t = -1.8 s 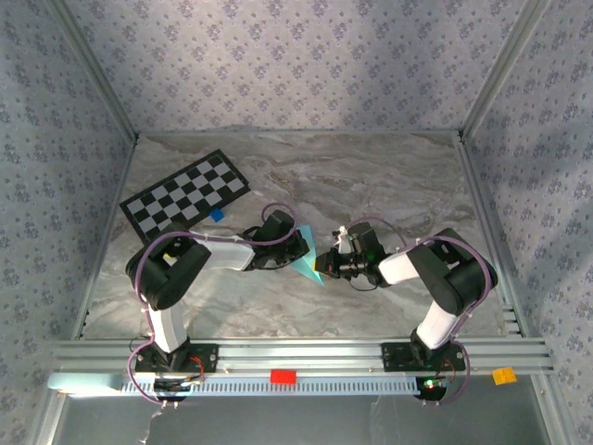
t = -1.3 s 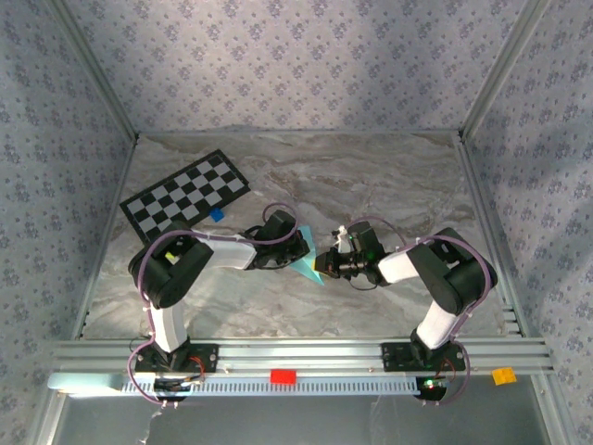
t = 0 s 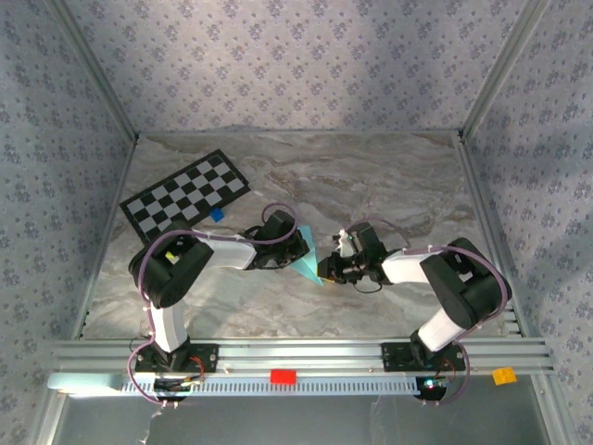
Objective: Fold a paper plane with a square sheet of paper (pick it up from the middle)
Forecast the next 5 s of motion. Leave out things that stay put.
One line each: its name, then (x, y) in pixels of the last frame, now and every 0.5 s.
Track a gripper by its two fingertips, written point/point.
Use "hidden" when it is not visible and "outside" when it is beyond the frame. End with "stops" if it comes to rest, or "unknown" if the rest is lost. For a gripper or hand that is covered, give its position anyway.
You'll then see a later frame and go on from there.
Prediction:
robot's right gripper: (315, 274)/(318, 275) (319, 276)/(320, 276) (321, 278)/(322, 278) (322, 280)/(324, 280) (323, 280)/(325, 281) (326, 281)/(329, 282) (311, 266)/(311, 266) (314, 272)/(314, 272) (319, 276)/(319, 276) (326, 284)/(327, 284) (314, 263)/(314, 263)

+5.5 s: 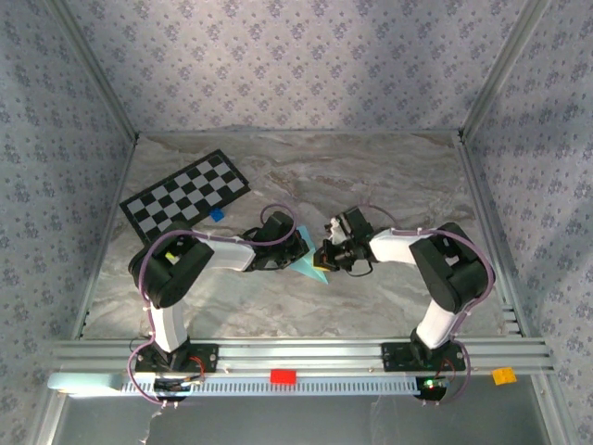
robot's left gripper: (306, 250)/(306, 250) (306, 249)/(306, 249) (305, 241)/(306, 241) (310, 246)/(310, 246) (308, 255)/(308, 255) (304, 249)/(304, 249) (293, 239)/(293, 239) (280, 228)/(280, 228) (284, 214)/(285, 214) (297, 238)/(297, 238) (302, 240)/(303, 240)

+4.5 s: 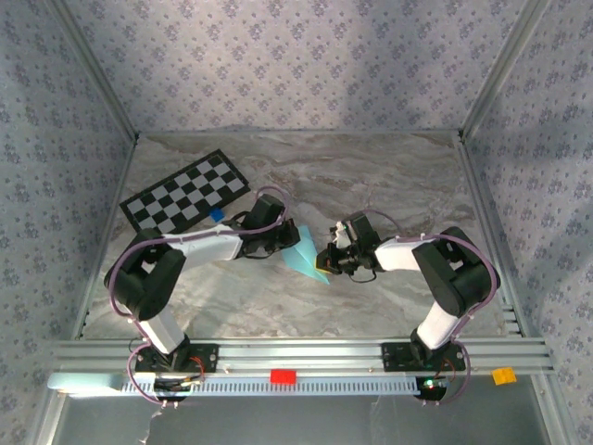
robot's left gripper: (297, 238)/(297, 238) (302, 240)/(303, 240) (305, 242)/(306, 242) (306, 244)/(306, 244) (308, 249)/(308, 249) (306, 250)/(306, 250) (296, 241)/(296, 241) (282, 230)/(282, 230) (290, 225)/(291, 225) (300, 241)/(301, 241) (300, 241)/(301, 241)
robot's right gripper: (316, 267)/(317, 267) (316, 267)/(317, 267) (316, 267)/(316, 267) (316, 267)/(316, 267) (316, 267)/(316, 267) (316, 267)/(316, 268) (315, 267)/(316, 267) (315, 267)/(315, 267) (315, 267)/(315, 267) (316, 267)/(316, 267) (302, 256)/(302, 256)

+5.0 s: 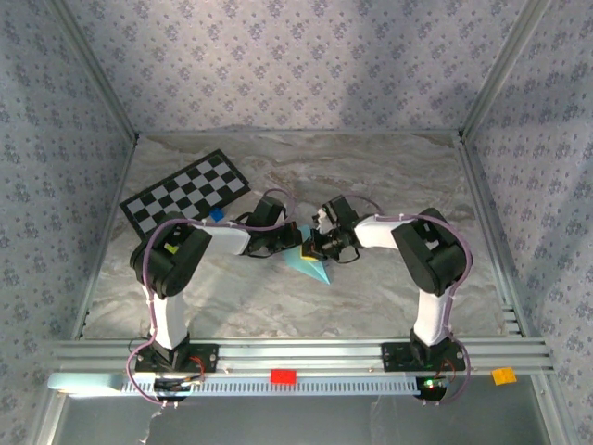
robot's left gripper: (300, 241)/(301, 241) (300, 241)/(300, 241) (300, 240)/(300, 240) (300, 240)/(300, 240) (299, 240)/(300, 240) (294, 230)/(300, 228) (289, 225)/(296, 222) (278, 231)/(286, 228) (286, 232)/(293, 230) (296, 235)/(302, 233) (304, 235)/(309, 234)
robot's right gripper: (302, 256)/(302, 257) (309, 264)/(309, 264) (317, 267)/(317, 267) (323, 275)/(324, 275) (331, 276)/(332, 277) (345, 269)/(348, 271) (354, 263)/(359, 266) (353, 243)/(354, 243) (335, 259)/(336, 260) (332, 271)/(334, 273) (330, 273)/(334, 276)

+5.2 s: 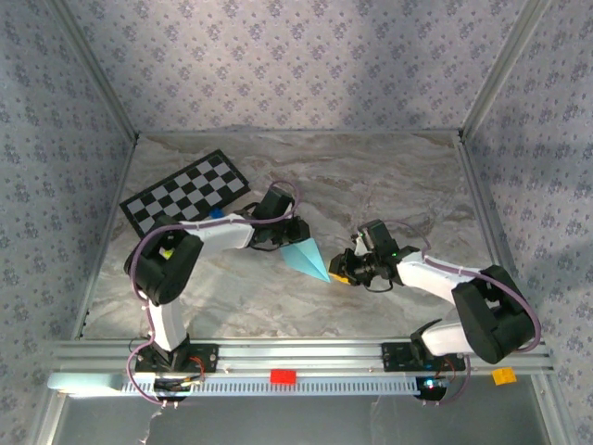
light blue folded paper: (300, 252) (300, 252) (300, 252) (300, 252) (300, 252) (303, 249) (313, 240) (335, 220) (352, 211) (335, 240) (325, 253)
robot's left gripper: (303, 237)/(308, 235) (297, 245)/(301, 243) (298, 244)/(301, 243) (297, 244)/(301, 243) (297, 244)/(300, 243) (297, 244)/(300, 243) (291, 229)/(301, 225) (246, 232)/(262, 226) (215, 238)/(235, 229) (205, 243)/(225, 232) (216, 246)/(232, 237)
robot's right gripper: (329, 272)/(334, 275) (326, 275)/(333, 281) (326, 275)/(331, 280) (321, 274)/(328, 280) (319, 275)/(325, 280) (314, 266)/(318, 270) (322, 265)/(322, 265) (346, 236)/(347, 236) (368, 235)/(368, 235) (339, 267)/(343, 264) (331, 255)/(335, 256)

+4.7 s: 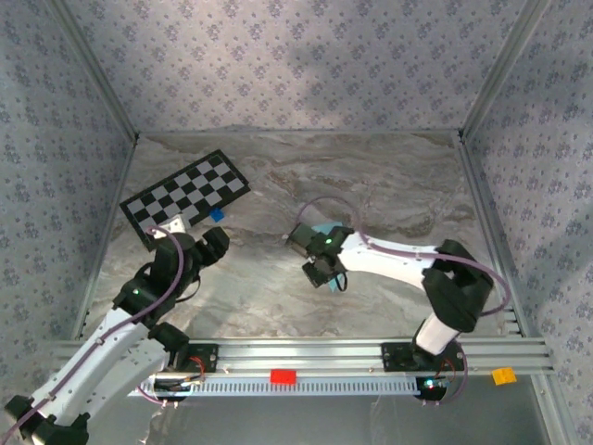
light blue folded paper: (329, 251) (322, 255) (315, 258) (311, 260) stops
robot's left gripper: (202, 244)/(222, 232) (231, 248)/(243, 241) (253, 245)/(261, 240) (290, 236)/(293, 234) (302, 245)/(302, 244) stops
robot's right gripper: (318, 275)/(331, 267) (328, 259)/(328, 259) (313, 269)/(313, 269) (298, 272)/(298, 273) (298, 270)/(299, 271) (325, 256)/(330, 260) (330, 262)/(336, 267) (328, 261)/(334, 266) (324, 256)/(330, 261) (320, 253)/(325, 257) (319, 249)/(323, 252)

